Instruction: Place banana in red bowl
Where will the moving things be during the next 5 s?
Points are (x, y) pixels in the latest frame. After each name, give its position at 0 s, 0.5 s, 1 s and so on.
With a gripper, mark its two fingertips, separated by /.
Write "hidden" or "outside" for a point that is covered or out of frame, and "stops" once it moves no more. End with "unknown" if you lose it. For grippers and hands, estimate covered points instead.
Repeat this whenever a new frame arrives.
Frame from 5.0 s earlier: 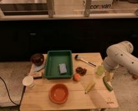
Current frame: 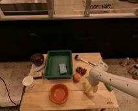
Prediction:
yellow banana: (90, 87) (89, 87) (87, 87) (85, 87) (84, 87) (82, 87) (81, 87) (79, 87) (78, 87) (76, 87) (74, 87)
robot's right gripper: (93, 90)/(86, 77) (94, 91)/(86, 78) (94, 91)/(87, 78) (93, 90)/(88, 81) (92, 87)/(89, 83) (91, 85)/(90, 83) (90, 84)/(88, 83) (86, 83)/(85, 82) (84, 83)/(82, 81) (80, 83)/(78, 81) (77, 83)/(75, 82)

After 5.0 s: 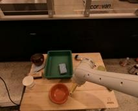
yellow banana: (74, 87) (73, 87) (71, 88) (69, 89) (67, 89) (66, 90) (64, 91) (62, 91) (60, 92) (59, 93) (57, 93)
robot's right gripper: (77, 83)/(75, 82) (74, 83)/(72, 82) (70, 84)/(68, 83) (66, 85)/(64, 84) (63, 86)/(60, 85) (60, 88)/(57, 87) (59, 89)/(56, 88) (58, 89)/(56, 89) (58, 89)/(56, 89) (57, 89)/(55, 89) (57, 89)/(55, 89)

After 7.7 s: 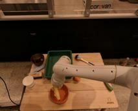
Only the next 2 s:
yellow banana: (57, 93) (57, 92) (58, 92) (59, 92) (60, 92)
robot's right gripper: (55, 88)/(53, 89) (56, 88)/(54, 89) (58, 88)/(52, 89) (65, 86)/(50, 89) (66, 86)/(50, 88)

